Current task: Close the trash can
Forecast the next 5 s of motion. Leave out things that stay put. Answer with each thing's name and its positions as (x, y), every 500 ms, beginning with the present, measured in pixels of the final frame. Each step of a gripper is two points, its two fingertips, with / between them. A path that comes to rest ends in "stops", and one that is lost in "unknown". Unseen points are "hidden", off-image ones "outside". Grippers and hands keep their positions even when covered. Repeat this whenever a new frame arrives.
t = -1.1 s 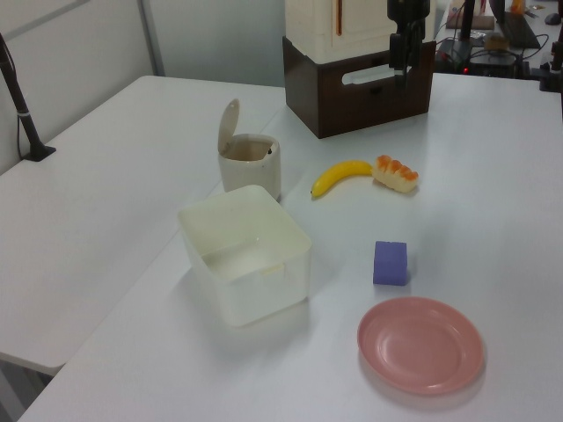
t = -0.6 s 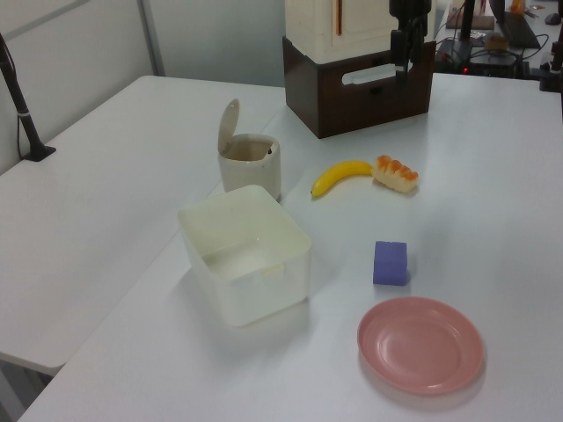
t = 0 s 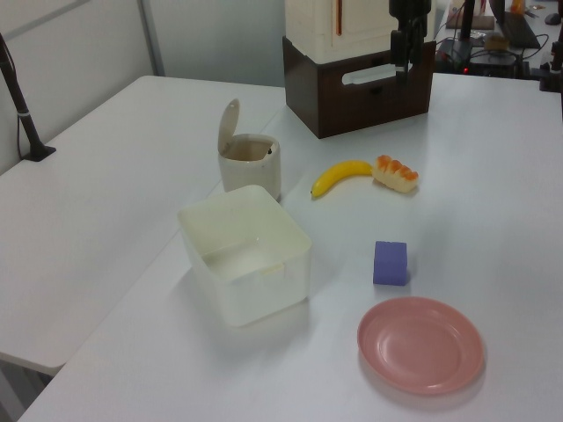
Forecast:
gripper: (415, 64)/(401, 82) (371, 90)/(369, 91) (260, 72)/(260, 72) (239, 77)/(239, 77) (230, 107)/(230, 107) (226, 81)/(226, 82) (218, 102)/(218, 103) (219, 98)/(219, 98) (232, 112)/(232, 112) (246, 141)/(246, 141) (253, 143)/(253, 143)

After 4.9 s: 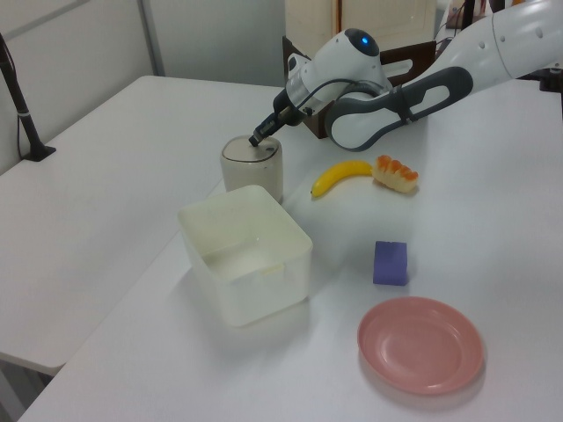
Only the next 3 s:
gripper: (252, 142)/(252, 142) (255, 144)/(254, 144) (258, 145)/(258, 145) (262, 145)/(262, 145) (268, 153)/(268, 153) (268, 152)/(268, 152) (302, 108)/(300, 109)

